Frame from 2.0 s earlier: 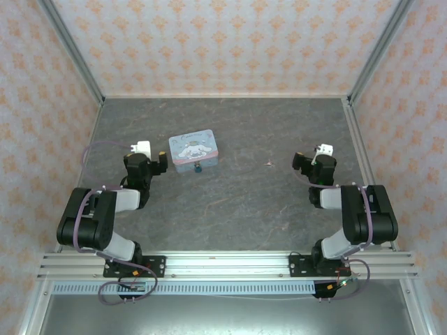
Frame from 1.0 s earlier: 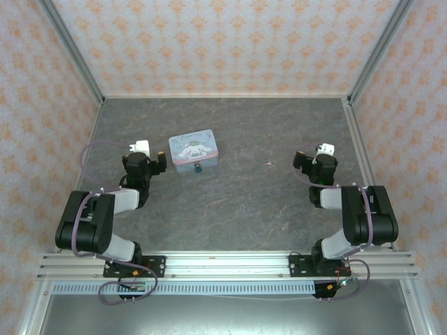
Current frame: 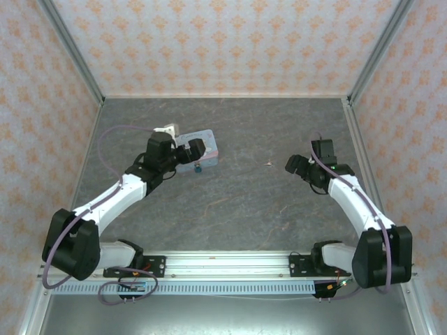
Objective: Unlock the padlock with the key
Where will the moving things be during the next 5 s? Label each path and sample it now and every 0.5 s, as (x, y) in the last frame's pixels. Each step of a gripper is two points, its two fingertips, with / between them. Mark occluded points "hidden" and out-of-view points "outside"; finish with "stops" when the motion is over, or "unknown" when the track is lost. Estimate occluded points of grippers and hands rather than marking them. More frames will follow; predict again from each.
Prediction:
small metal key: (269, 164) (269, 164) (269, 164) (269, 164) (268, 164) (265, 167) (262, 169) (262, 168) (252, 154) (245, 145) (243, 142)
robot's left gripper: (180, 149)/(201, 143) (192, 150)/(212, 145) (192, 150)/(213, 145) (193, 149)/(214, 144) (194, 148)/(214, 142) (193, 148)/(214, 143) (193, 149)/(213, 144) (195, 148)/(214, 141) (207, 143)/(222, 135) (217, 138)/(226, 129) (232, 143)/(238, 136)
robot's right gripper: (292, 166)/(310, 175) (276, 159)/(288, 163) (266, 160)/(276, 162) (268, 162)/(275, 163) (269, 162)/(274, 162) (271, 162)/(274, 163) (265, 167)/(265, 167) (264, 170)/(264, 170) (255, 152)/(256, 152) (248, 143)/(248, 143) (247, 141)/(247, 141)

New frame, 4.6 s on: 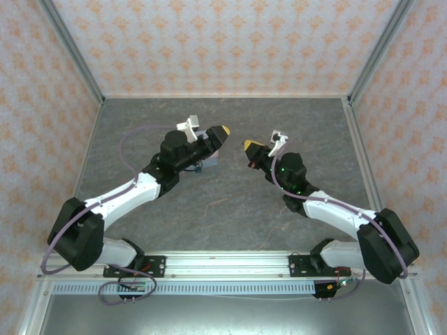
small metal key: (244, 143) (243, 142) (244, 142) (249, 134) (252, 124) (244, 130) (238, 137) (238, 142) (235, 151) hidden hidden
robot's left gripper: (220, 139)/(228, 130) (234, 143)/(239, 137) (238, 140)/(241, 136) (222, 136)/(231, 134) (220, 139)/(234, 154) (236, 141)/(246, 159) (240, 144)/(243, 149) (239, 147)/(239, 147) (233, 155)/(233, 155) (228, 167)/(228, 167) (230, 168)/(230, 168)
robot's right gripper: (247, 142)/(248, 142) (247, 140)/(247, 140) (246, 141)/(246, 141) (250, 135)/(250, 135) (253, 119)/(253, 119) (241, 133)/(241, 133) (239, 135)/(239, 135) (241, 138)/(243, 138) (254, 163)/(264, 149) (245, 172)/(248, 159) (237, 173)/(238, 166)

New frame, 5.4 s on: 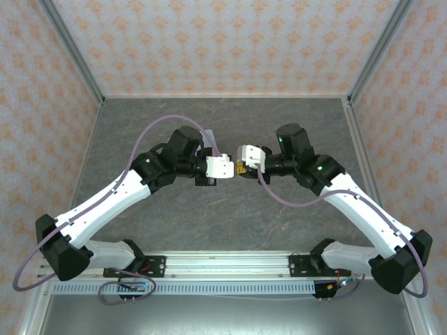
small metal key: (235, 167) (235, 167) (236, 165) (244, 154) (248, 130) (249, 116) (246, 117) (244, 118) (243, 121) (243, 126) (243, 128)
robot's left gripper: (230, 169)/(230, 169) (229, 169)/(229, 169) (229, 170)/(229, 170) (216, 158)/(221, 172) (205, 122)/(218, 124) (231, 116)/(235, 111) (238, 115)/(241, 110) (240, 114)/(241, 112) (238, 119)/(239, 119) (240, 118)/(240, 118) (242, 122)/(242, 122)
robot's right gripper: (235, 169)/(235, 167) (235, 170)/(235, 167) (234, 169)/(234, 169) (246, 154)/(246, 154) (259, 120)/(259, 120) (252, 120)/(252, 120) (247, 122)/(247, 122) (246, 122)/(246, 122) (248, 126)/(250, 127) (248, 132)/(249, 131) (245, 132)/(246, 131)

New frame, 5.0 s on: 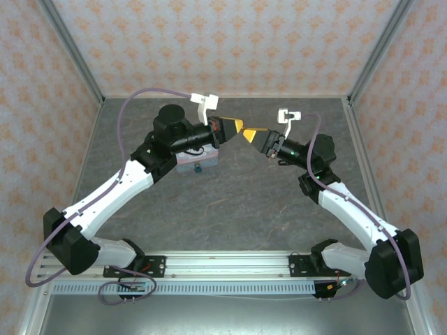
small metal key: (243, 128) (243, 129) (247, 137) (262, 150) (266, 156) (268, 158) (272, 160) (277, 163) (283, 165) (266, 160) (250, 161)
light blue cartoon tin box: (193, 151) (193, 151) (193, 151) (193, 151) (194, 151) (195, 153) (203, 156) (215, 160) (228, 163) stops
small teal padlock: (198, 168) (198, 168) (198, 168) (198, 168) (197, 169) (197, 171) (201, 174) (209, 177) (217, 180) stops
robot's left gripper: (242, 122)/(242, 122) (242, 123)/(242, 123) (238, 122)/(245, 125) (207, 127)/(224, 125) (209, 133)/(225, 133) (209, 139)/(226, 140) (224, 152)/(240, 154) (246, 162)/(259, 165) (249, 153)/(262, 158) (205, 144)/(219, 145) (194, 160)/(207, 160)
robot's right gripper: (245, 132)/(246, 131) (244, 133)/(244, 133) (245, 138)/(246, 138) (267, 157)/(267, 157) (269, 161)/(269, 161) (270, 163)/(270, 163) (278, 164)/(278, 164) (285, 166)/(285, 166) (283, 166)/(283, 166) (268, 165)/(268, 165) (251, 163)/(252, 163)

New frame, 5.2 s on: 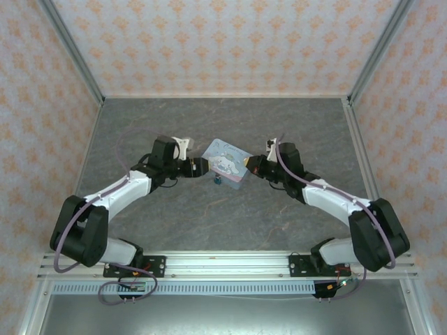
light blue cartoon tin box: (227, 163) (227, 163) (227, 163) (227, 163) (227, 163) (228, 163) (230, 161) (231, 160) (233, 158) (236, 156) (239, 155)
robot's left gripper: (196, 166)/(209, 165) (208, 177)/(218, 178) (214, 178)/(223, 180) (216, 178)/(224, 180) (215, 180)/(223, 182) (218, 179)/(225, 181) (222, 178)/(228, 179) (223, 177)/(228, 177) (224, 175)/(230, 175) (225, 174)/(230, 173) (229, 175)/(232, 174)
robot's right gripper: (246, 162)/(246, 162) (240, 155)/(240, 155) (241, 160)/(241, 160) (242, 160)/(242, 160) (242, 159)/(242, 159) (242, 159)/(243, 159) stops

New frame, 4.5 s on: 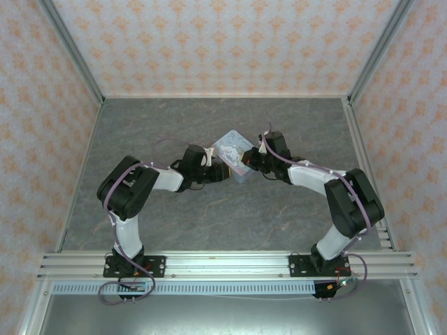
small metal key: (242, 159) (245, 168) (249, 177) (249, 181) (247, 180) (247, 177) (246, 176) (245, 175) stops
robot's left gripper: (225, 174)/(231, 173) (229, 175)/(232, 174) (234, 173)/(237, 172) (237, 172)/(240, 170) stops
robot's right gripper: (242, 158)/(243, 158) (243, 155)/(243, 155) (255, 171)/(255, 171) (250, 179)/(250, 179) (249, 181)/(249, 181) (250, 178)/(250, 178) (249, 177)/(249, 177) (247, 176)/(248, 176) stops

